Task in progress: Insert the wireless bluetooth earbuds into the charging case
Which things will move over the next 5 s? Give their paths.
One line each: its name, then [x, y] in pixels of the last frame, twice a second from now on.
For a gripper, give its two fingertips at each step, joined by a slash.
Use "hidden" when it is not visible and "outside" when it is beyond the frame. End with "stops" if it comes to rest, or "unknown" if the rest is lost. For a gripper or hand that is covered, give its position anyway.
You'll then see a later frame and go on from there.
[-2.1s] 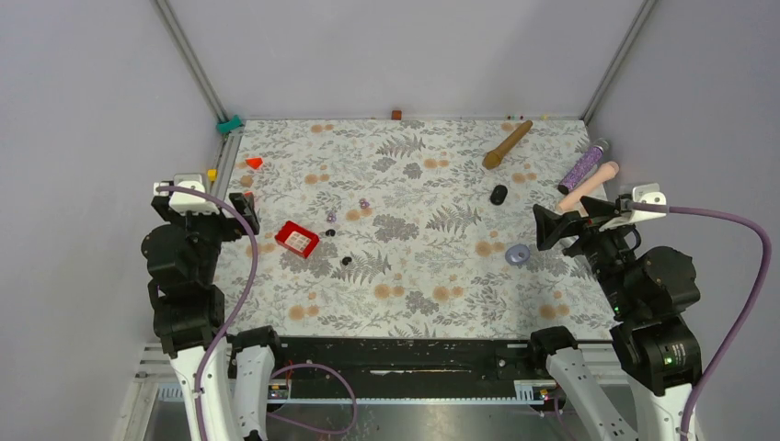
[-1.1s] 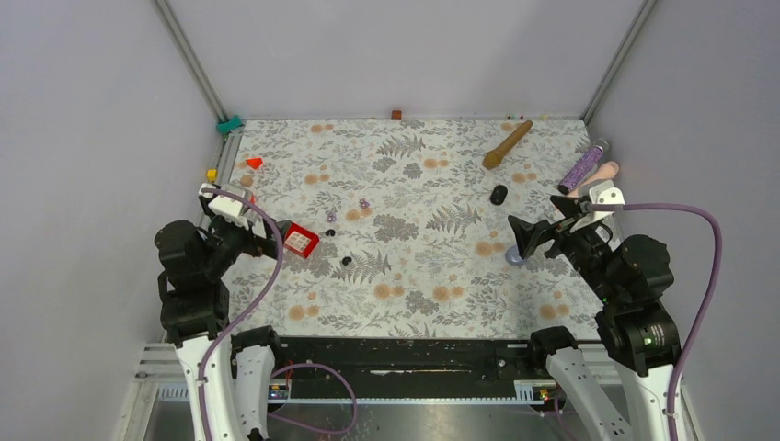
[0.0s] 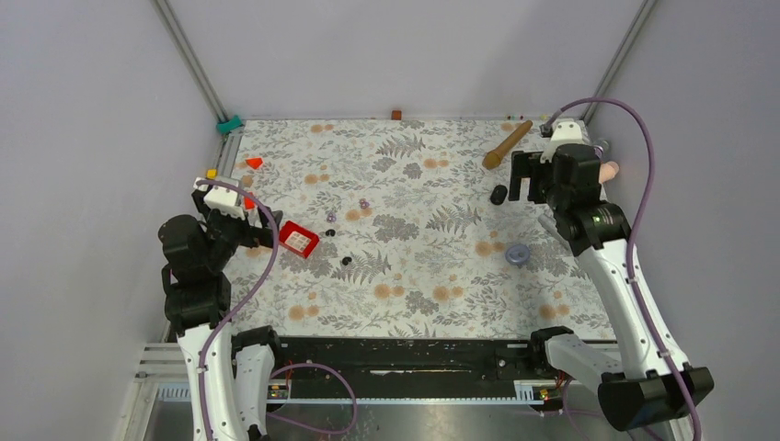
black oval charging case: [498, 194] [498, 194] [498, 194] [498, 194] [498, 194] [498, 194] [498, 194] [498, 194] [498, 195] [498, 202] [463, 219]
robot's left gripper: [240, 200]/[280, 210] [241, 203]/[281, 214] [249, 209]/[287, 221] stops
robot's right gripper: [514, 179]/[554, 177] [511, 194]/[550, 188] [526, 219]/[562, 207] [512, 239]/[543, 224] [505, 227]/[533, 214] [489, 198]/[516, 199] [486, 194]/[511, 199] [492, 194]/[512, 198] [493, 193]/[507, 196] [492, 202]/[506, 203] [456, 216]/[470, 215]

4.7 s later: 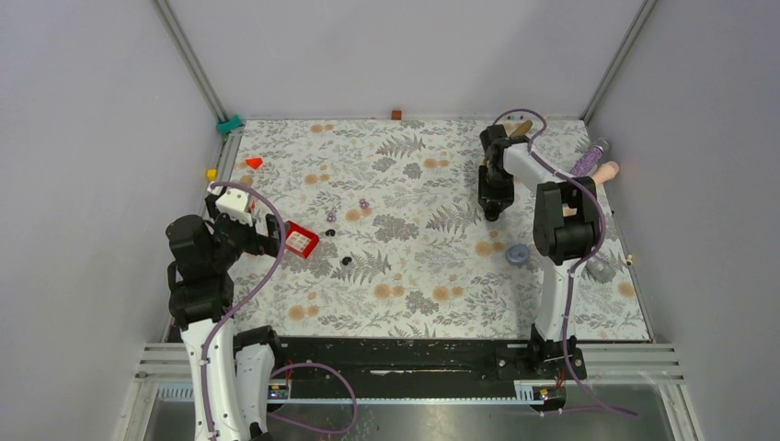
black oval charging case: [492, 211] [448, 223] [434, 235] [422, 245] [418, 246] stops
robot's left gripper: [251, 210]/[288, 222] [250, 210]/[287, 222] [250, 210]/[287, 222] [250, 210]/[287, 222] [250, 211]/[287, 222] [250, 211]/[287, 222] [249, 211]/[286, 222] [272, 207]/[305, 222] [323, 193]/[350, 208] [350, 199]/[373, 218] [329, 184]/[352, 204]
robot's right gripper: [486, 210]/[500, 210] [440, 223]/[455, 220] [420, 244]/[434, 238] [406, 254]/[428, 244] [417, 241]/[435, 240] [414, 245]/[428, 246] [413, 247]/[424, 248] [414, 244]/[424, 244] [417, 227]/[424, 225] [417, 239]/[434, 235] [429, 254]/[435, 226]

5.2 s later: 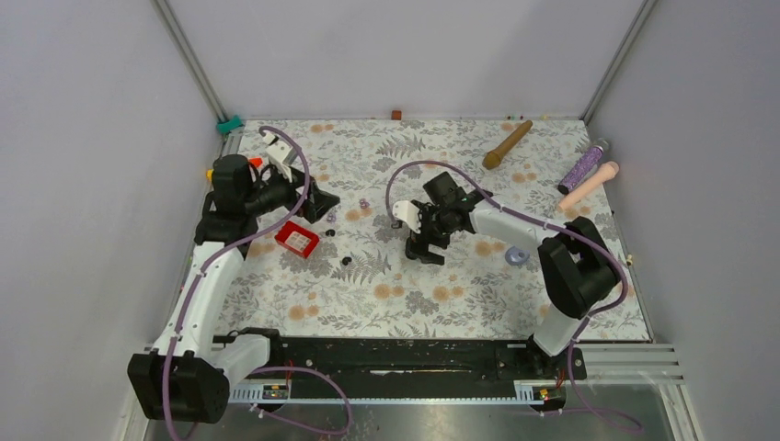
black oval charging case: [413, 247] [413, 247] [413, 247] [412, 247] [412, 247] hidden hidden hidden hidden hidden [408, 214]
robot's left gripper: [314, 179]/[339, 197] [310, 182]/[335, 201] [310, 183]/[335, 203] [310, 182]/[335, 203] [309, 181]/[334, 198] [337, 186]/[360, 197] [397, 202]/[412, 214] [411, 220]/[425, 232] [418, 227]/[423, 232] [419, 229]/[422, 231] [403, 205]/[405, 210]
robot's right gripper: [423, 261]/[425, 231] [416, 256]/[417, 226] [419, 263]/[419, 233] [415, 259]/[416, 231] [416, 258]/[417, 236] [419, 238]/[422, 210] [425, 240]/[428, 211] [425, 241]/[428, 213] [422, 244]/[424, 215] [421, 244]/[427, 206] [427, 220]/[442, 183]

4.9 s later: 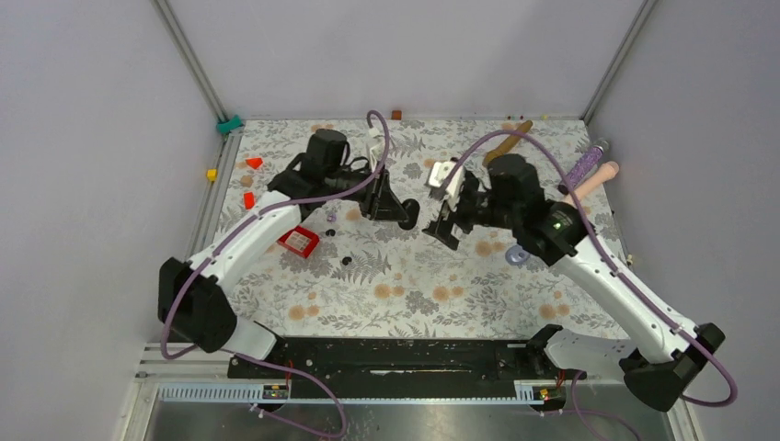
robot's left gripper: [407, 213]/[409, 217] [404, 213]/[405, 219] [406, 212]/[405, 216] [403, 209]/[403, 213] [403, 208]/[403, 213] [403, 208]/[403, 213] [401, 204]/[401, 208] [401, 205]/[401, 209] [401, 205]/[401, 209] [401, 205]/[401, 209] [393, 194]/[398, 210]
robot's right gripper: [423, 229]/[435, 190] [416, 221]/[421, 192] [415, 215]/[422, 192] [413, 210]/[420, 190] [411, 209]/[418, 191] [408, 214]/[414, 197] [410, 215]/[414, 201] [407, 219]/[409, 207] stops

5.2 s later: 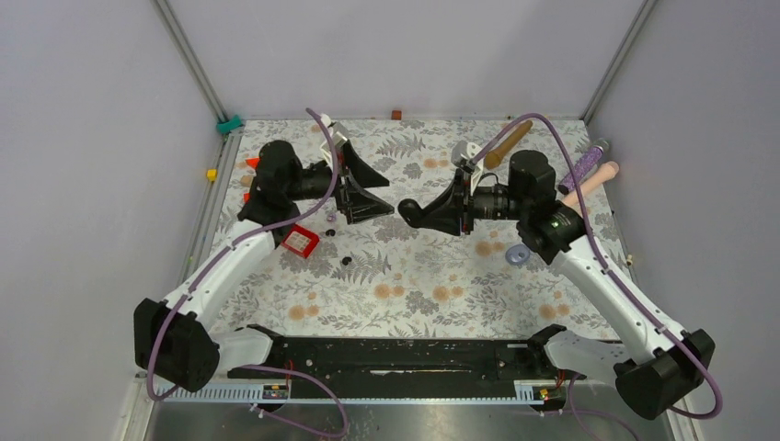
black oval charging case: [411, 213] [419, 229] [413, 233] [409, 235] [407, 237] [406, 236] [406, 233] [405, 234] [405, 236] stops
robot's left gripper: [390, 183]/[395, 207] [394, 222]/[392, 257] [408, 240]/[406, 266] [412, 239]/[411, 255] [413, 241]/[413, 249] [413, 238]/[413, 253] [414, 238]/[413, 253] [413, 240]/[413, 248] [413, 241]/[413, 248] [411, 245]/[411, 252] [409, 249]/[408, 256]
robot's right gripper: [418, 221]/[419, 214] [428, 237]/[429, 230] [421, 240]/[422, 234] [414, 242]/[415, 236] [413, 244]/[414, 237] [413, 241]/[414, 235] [413, 240]/[414, 233] [412, 240]/[413, 233] [412, 242]/[414, 233] [414, 243]/[418, 227] [418, 239]/[425, 218]

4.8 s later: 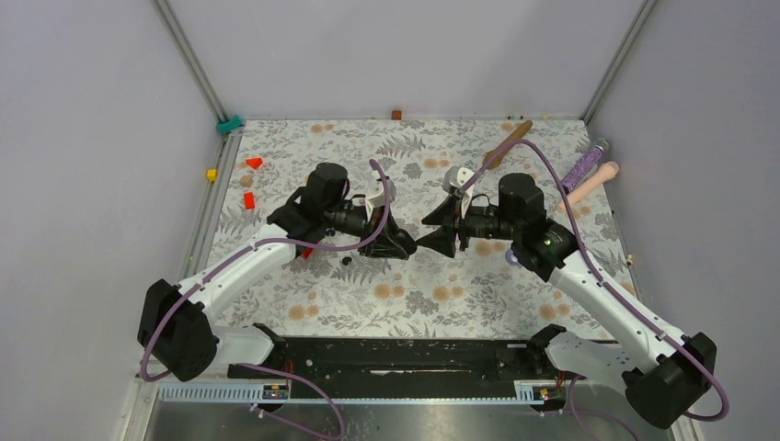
black oval charging case: [406, 241] [404, 243] [402, 244] [402, 243] [405, 242] [399, 232] [366, 209] [335, 226] [323, 234] stops
robot's left gripper: [410, 248]/[410, 255] [408, 250]/[408, 257] [409, 250]/[408, 257] [409, 251]/[408, 258] [409, 251]/[408, 258] [407, 250]/[406, 257] [369, 214]/[370, 222] [336, 232]/[337, 240] [328, 237]/[330, 245] stops
robot's right gripper: [416, 240]/[422, 221] [413, 249]/[420, 219] [407, 243]/[417, 214] [404, 246]/[414, 217] [412, 239]/[425, 206] [419, 229]/[436, 196] [402, 197]/[422, 172] [365, 214]/[382, 201] [340, 259]/[353, 249] [338, 261]/[352, 252] [338, 270]/[349, 260]

